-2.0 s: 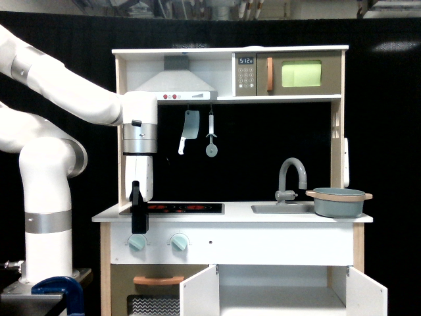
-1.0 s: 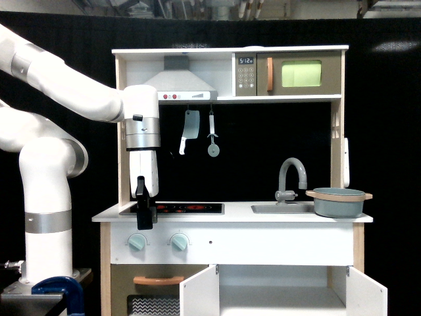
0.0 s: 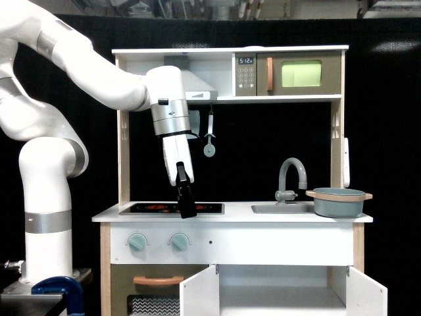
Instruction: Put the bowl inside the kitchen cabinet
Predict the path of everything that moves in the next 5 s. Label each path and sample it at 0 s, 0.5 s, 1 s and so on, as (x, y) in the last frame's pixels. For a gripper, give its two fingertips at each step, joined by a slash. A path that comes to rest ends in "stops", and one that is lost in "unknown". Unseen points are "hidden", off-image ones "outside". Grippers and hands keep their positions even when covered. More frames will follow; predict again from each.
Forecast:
gripper: (186, 207)/(189, 213) (215, 196)/(213, 204) (232, 199)/(226, 206) (249, 202)/(241, 209) (257, 198)/(251, 205) (273, 192)/(275, 201) (285, 190)/(291, 204) (297, 176)/(299, 195) (309, 168)/(307, 189) (317, 167)/(316, 190) (325, 167)/(322, 190)

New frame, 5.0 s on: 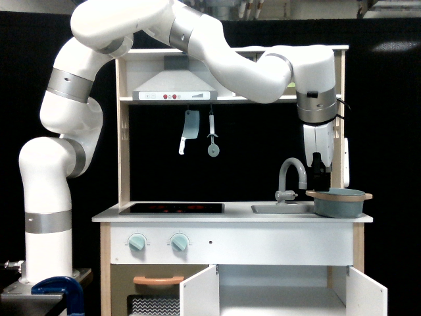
gray-green bowl with tan handles: (339, 203) (339, 203) (339, 203) (339, 203) (336, 200) (332, 194) (300, 199) (267, 205) (262, 249) (257, 294) (272, 297)
gripper: (325, 167)/(322, 190) (333, 175)/(329, 198) (335, 183)/(332, 205) (335, 187)/(332, 210) (333, 201)/(332, 206) (326, 195)/(326, 195) (299, 184)/(299, 184) (259, 213)/(259, 213) (235, 268)/(235, 268) (249, 305)/(249, 305) (264, 311)/(264, 311)

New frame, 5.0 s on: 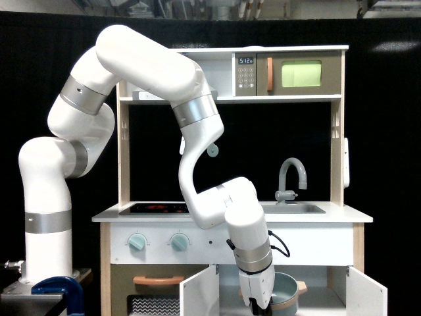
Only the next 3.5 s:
gray-green bowl with tan handles: (272, 297) (272, 298) (273, 302) (274, 306) (280, 303) (274, 302) stops
gripper: (264, 311)/(264, 311) (267, 311)/(267, 311) (269, 296)/outside (268, 291)/outside (268, 300)/(266, 306) (266, 295)/(266, 295) (262, 289)/(262, 289) (248, 238)/(248, 238)

